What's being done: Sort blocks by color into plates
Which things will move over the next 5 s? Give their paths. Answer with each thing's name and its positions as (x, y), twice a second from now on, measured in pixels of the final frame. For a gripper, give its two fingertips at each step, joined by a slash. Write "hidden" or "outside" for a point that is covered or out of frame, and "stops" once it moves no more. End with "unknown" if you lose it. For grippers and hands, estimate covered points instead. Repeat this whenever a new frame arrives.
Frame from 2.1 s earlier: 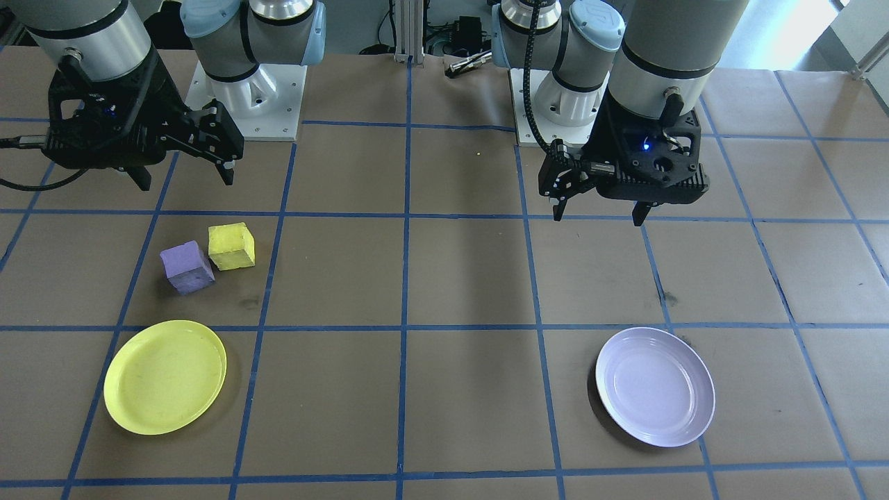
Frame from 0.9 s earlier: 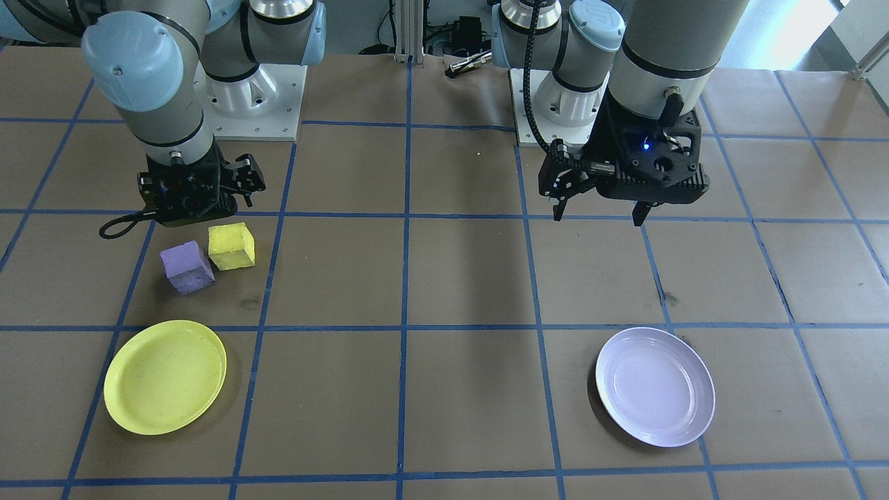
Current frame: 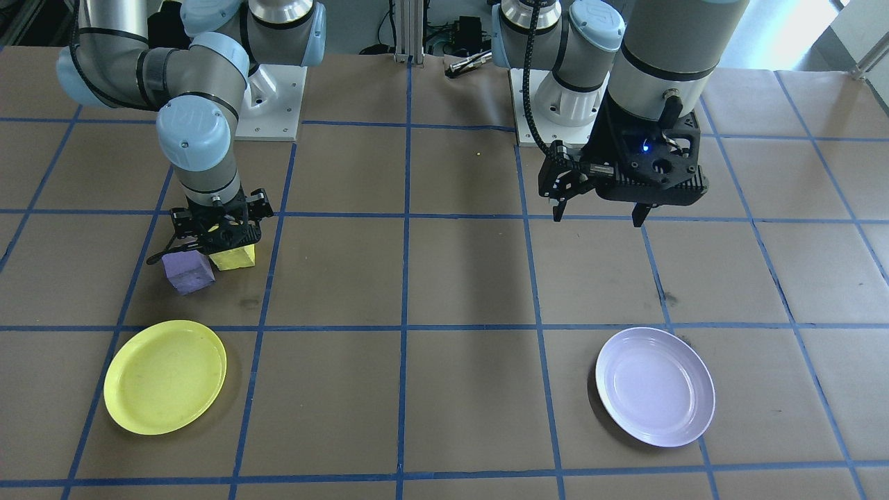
yellow block: (231, 246) (231, 246) (231, 246) (231, 249) (232, 253) (210, 282) (173, 329) (151, 359) stops
left gripper: (199, 250)/(260, 240) (199, 253)/(258, 243) (201, 255)/(257, 245) (204, 258)/(255, 249) (207, 260)/(252, 253) (185, 292)/(229, 279) (146, 343)/(192, 320) (123, 372)/(172, 339) (124, 364)/(178, 322) (125, 355)/(184, 304) (138, 333)/(194, 290)

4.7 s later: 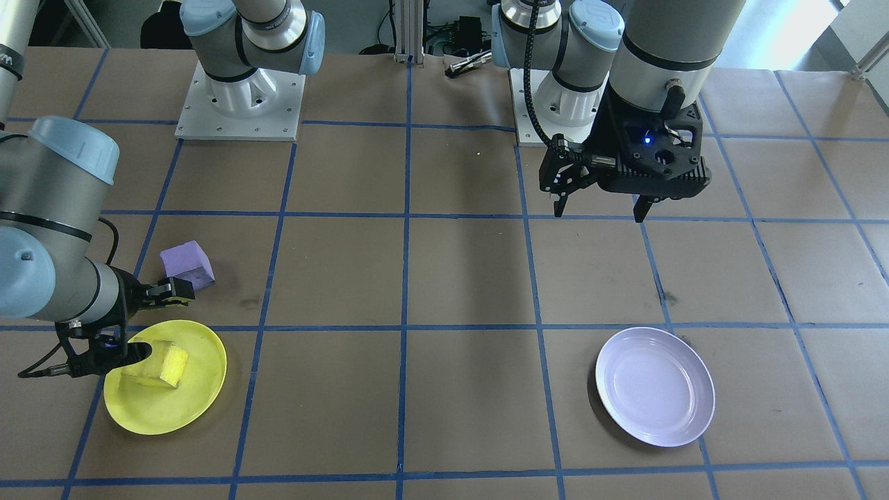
purple block: (186, 267) (187, 268) (188, 270) (219, 270) (272, 268) (321, 267) hidden hidden hidden (446, 279) (446, 279)
left gripper: (125, 353)/(186, 299) (143, 324)/(197, 286) (161, 295)/(208, 274) (199, 280)/(242, 268) (252, 277)/(294, 268) (308, 273)/(350, 267) (385, 267)/(429, 264) (424, 279)/(468, 275) (362, 278)/(421, 270) (285, 266)/(359, 256) (190, 218)/(272, 213)
right gripper: (558, 215)/(639, 221) (558, 217)/(639, 223) (558, 219)/(639, 224) (558, 219)/(639, 225) (558, 219)/(639, 224) (558, 218)/(639, 224) (560, 220)/(640, 225) (571, 225)/(652, 229) (560, 222)/(640, 226) (538, 222)/(617, 225) (481, 233)/(557, 241)

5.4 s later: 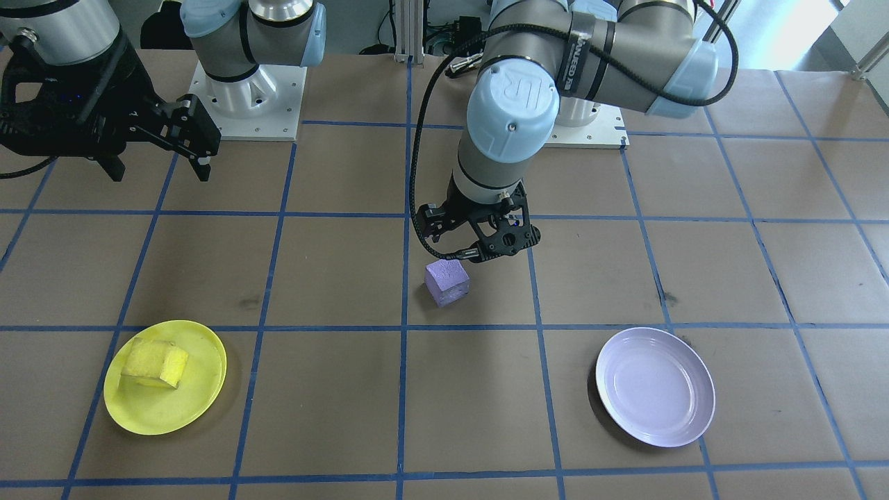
purple block: (446, 279) (446, 279) (446, 281) (447, 284) (446, 290) (458, 292) (497, 284) (556, 313) (618, 346) (665, 375) (650, 384)
right gripper: (436, 242)/(511, 253) (428, 259)/(492, 272) (424, 271)/(478, 286) (424, 280)/(469, 296) (424, 286)/(467, 301) (437, 287)/(480, 301) (476, 278)/(521, 293) (535, 303)/(581, 324) (597, 334)/(643, 361) (647, 359)/(696, 392) (645, 354)/(704, 396)

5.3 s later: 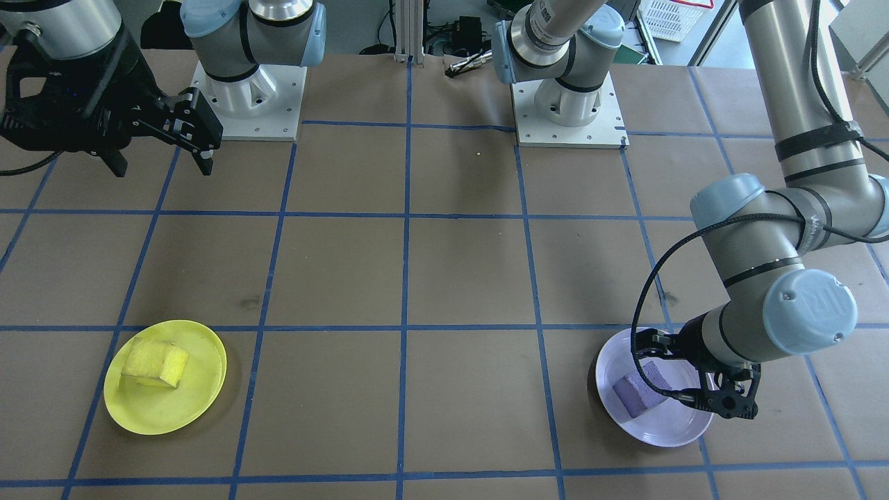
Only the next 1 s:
right gripper: (645, 351)/(708, 399) (581, 285)/(652, 305) (536, 237)/(611, 239)

